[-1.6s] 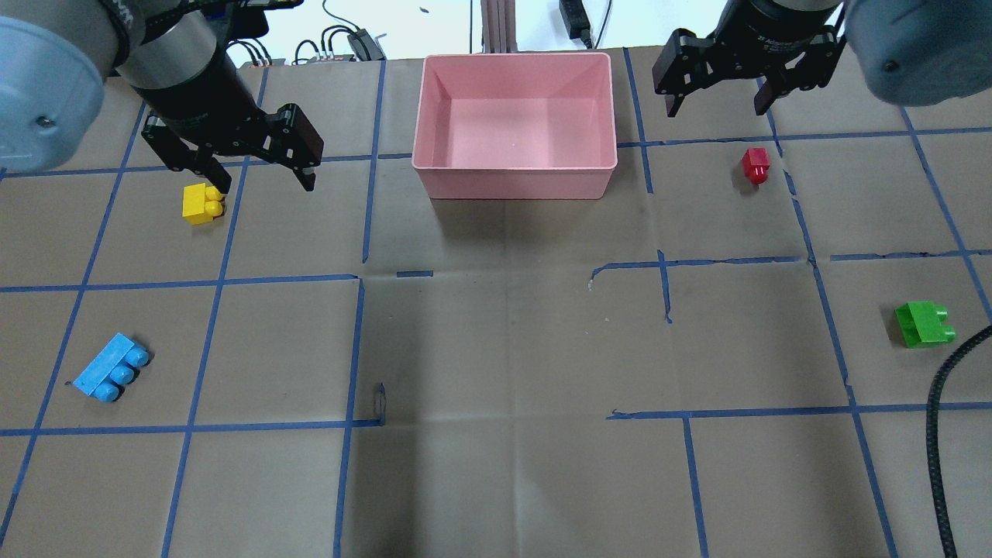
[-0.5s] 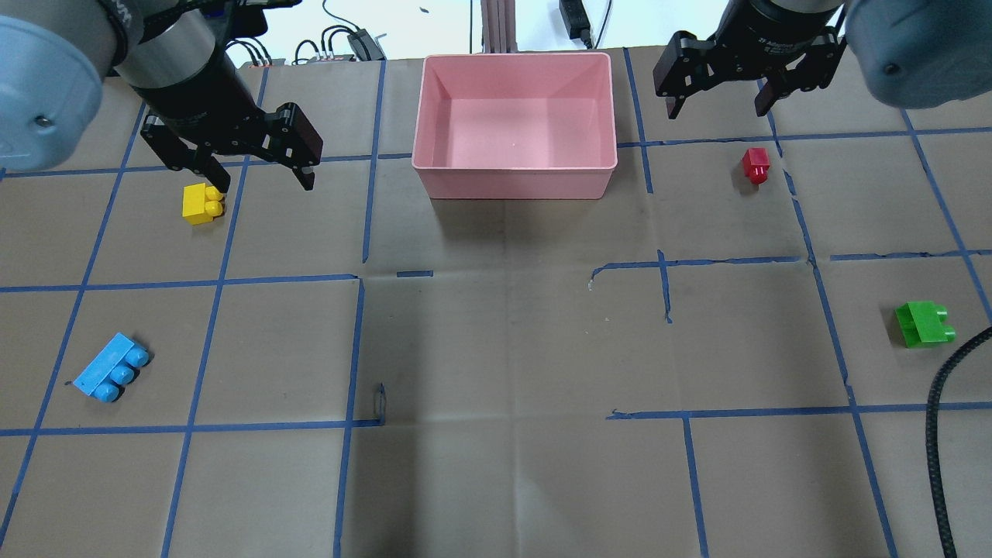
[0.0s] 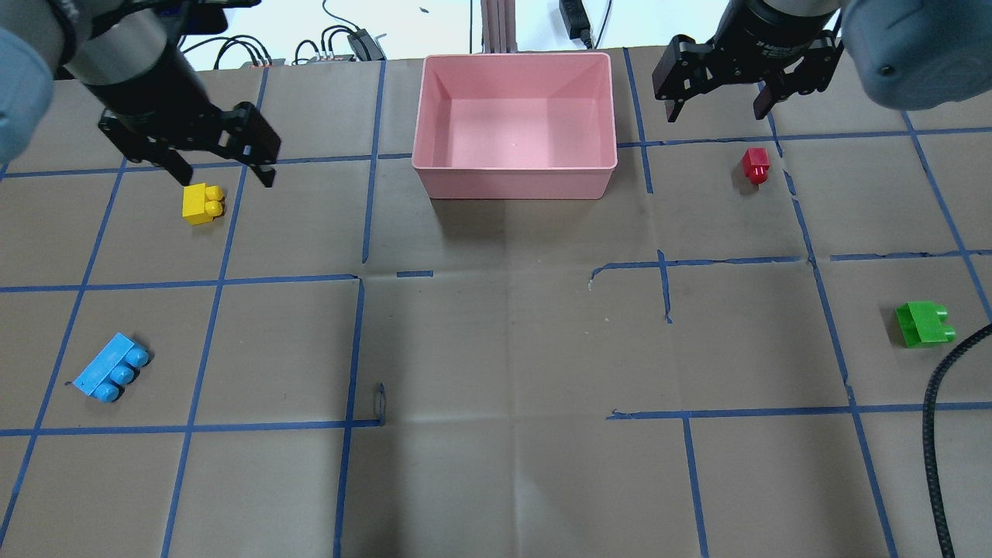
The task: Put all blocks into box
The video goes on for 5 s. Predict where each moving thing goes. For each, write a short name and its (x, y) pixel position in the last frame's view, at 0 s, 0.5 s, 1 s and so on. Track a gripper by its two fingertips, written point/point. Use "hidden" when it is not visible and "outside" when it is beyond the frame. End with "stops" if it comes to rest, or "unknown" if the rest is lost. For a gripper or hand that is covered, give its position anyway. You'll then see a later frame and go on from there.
blue block: (112, 367) (112, 367) (112, 367) (112, 367) (112, 367) (112, 367) (112, 367) (111, 367) (107, 365) (98, 357) (95, 281)
robot's left gripper: (192, 181)/(266, 182) (64, 197)/(124, 215) outside/(20, 291) (12, 288)/(44, 322) (64, 313)/(100, 342) (95, 332)/(130, 358) (105, 345)/(140, 370) (111, 349)/(144, 373) (115, 354)/(139, 371) (102, 345)/(127, 360) (84, 268)/(117, 280)
robot's right gripper: (671, 117)/(751, 115) (682, 120)/(761, 117) (805, 124)/(881, 111) (927, 183)/outside (948, 263)/outside (921, 294)/(986, 293) (904, 306)/(965, 305) (899, 313)/(957, 312) (897, 319)/(955, 319) (901, 322)/(956, 322) (907, 326)/(951, 325)

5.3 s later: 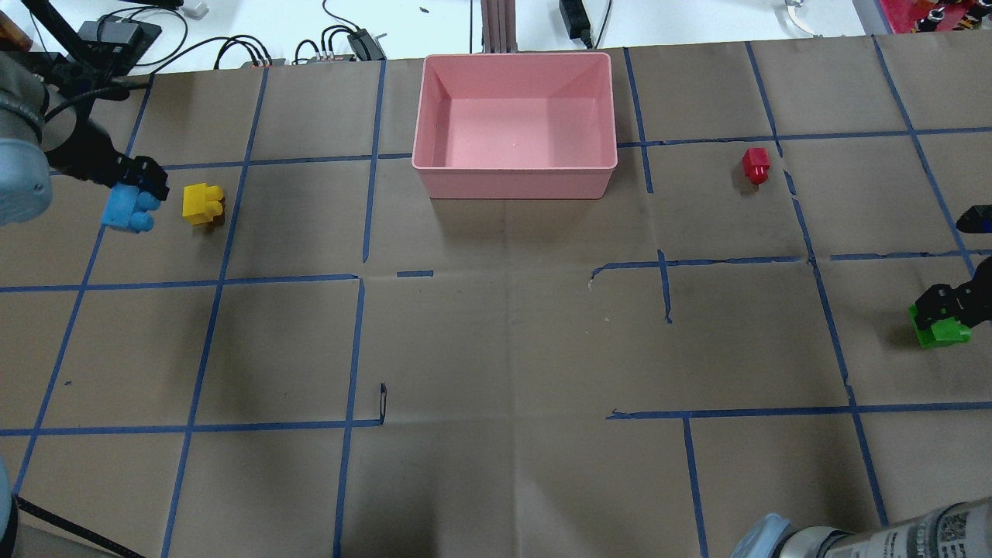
blue block: (132, 205) (276, 88) (412, 76) (478, 92) (467, 105) (461, 120) stops
green block: (939, 324) (959, 250) (872, 134) (770, 50) (676, 40) (573, 59) (543, 82) (529, 107) (515, 131) stops
robot's left gripper: (131, 190)/(167, 195) (266, 82)/(303, 78) (405, 70)/(441, 60) (464, 81)/(498, 72) (441, 60)/(492, 44) (334, 32)/(389, 14) (183, 69)/(238, 53) (114, 141)/(167, 127) (143, 175)/(192, 163) (169, 196)/(215, 184) (182, 204)/(226, 194)
robot's right gripper: (922, 323)/(962, 323) (940, 256)/(981, 250) (866, 139)/(898, 124) (750, 55)/(776, 32) (664, 48)/(690, 27) (561, 66)/(587, 49) (509, 70)/(534, 53) (505, 71)/(539, 46) (518, 50)/(560, 25) (616, 19)/(677, 2) (744, 91)/(809, 80)

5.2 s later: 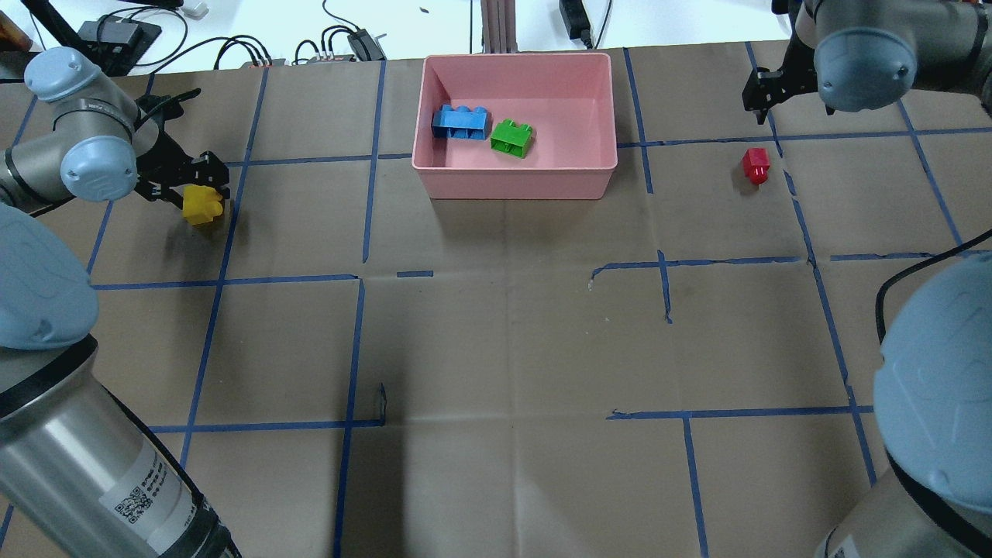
yellow block: (201, 203) (198, 203) (239, 156) (281, 107) (342, 71) (455, 85) (481, 101) (466, 155) (460, 164) stops
red block: (755, 166) (755, 166) (755, 166) (756, 166) (758, 163) (769, 144) (780, 89) (727, 20) (569, 22) (481, 51) (498, 51)
robot's left gripper: (184, 206)/(227, 195) (190, 207)/(220, 200) (174, 178)/(206, 171) (206, 103)/(240, 99) (330, 69)/(366, 66) (449, 89)/(482, 87) (463, 90)/(501, 88) (416, 64)/(469, 59) (298, 53)/(356, 48) (245, 78)/(313, 74) (235, 135)/(310, 132)
robot's right gripper: (760, 119)/(824, 110) (750, 156)/(807, 154) (739, 160)/(792, 159) (735, 168)/(785, 167) (743, 172)/(772, 172) (756, 154)/(776, 154) (772, 97)/(793, 93) (709, 18)/(729, 10) (546, 22)/(562, 10) (477, 67)/(490, 55) (474, 81)/(504, 57)

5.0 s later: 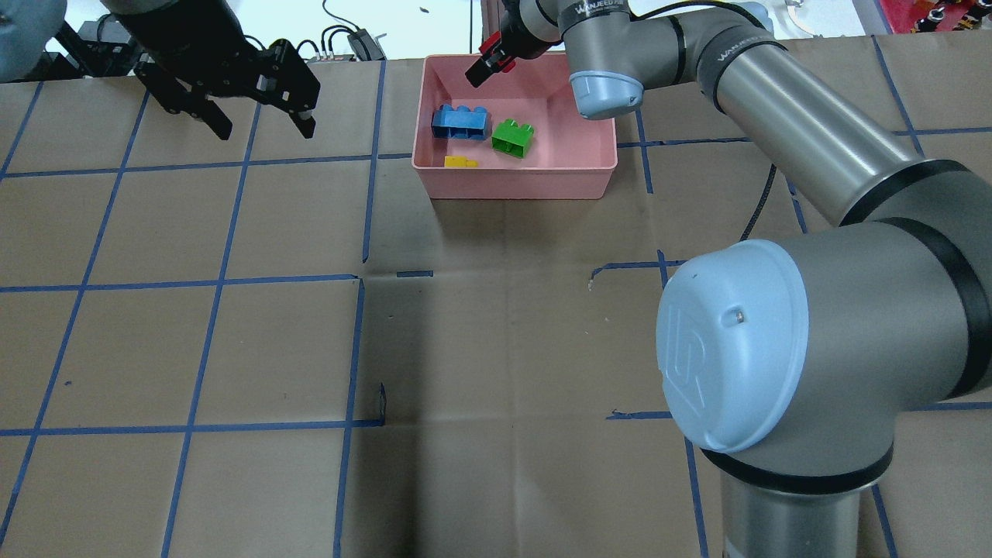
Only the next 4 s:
red block: (498, 51) (552, 104) (558, 104) stops
robot's left gripper: (235, 135)/(310, 132) (243, 184)/(316, 188) (243, 188)/(315, 192) (224, 185)/(299, 191) stops
robot's right gripper: (474, 81)/(504, 57) (499, 95)/(538, 67) (540, 80)/(585, 50) (618, 70)/(684, 46) (655, 186)/(738, 173) (670, 237)/(756, 237) (688, 232)/(776, 230) stops

